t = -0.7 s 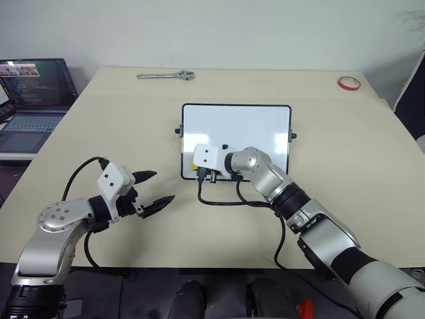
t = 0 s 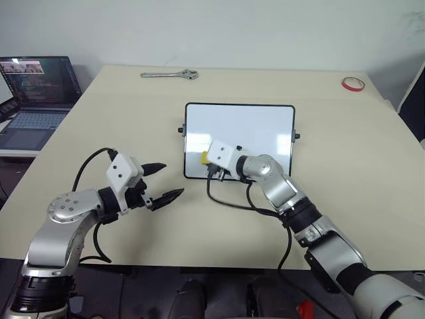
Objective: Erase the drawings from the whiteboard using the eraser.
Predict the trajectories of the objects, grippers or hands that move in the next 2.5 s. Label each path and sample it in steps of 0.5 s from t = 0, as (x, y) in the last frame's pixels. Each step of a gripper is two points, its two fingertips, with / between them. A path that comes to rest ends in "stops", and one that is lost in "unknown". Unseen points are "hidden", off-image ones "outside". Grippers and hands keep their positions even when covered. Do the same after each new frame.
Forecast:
yellow and black eraser: (212, 159) (284, 148) (323, 190) (330, 177) (331, 180) (332, 182)
left gripper: (167, 165)/(185, 189) (233, 152)/(242, 186) (266, 164)/(267, 200) (272, 171)/(270, 207) (208, 170)/(221, 193) (133, 167)/(165, 175)
right gripper: (209, 165)/(214, 154) (272, 148)/(289, 143) (313, 186)/(329, 183) (320, 173)/(337, 173) (319, 180)/(344, 179) (318, 187)/(352, 185)

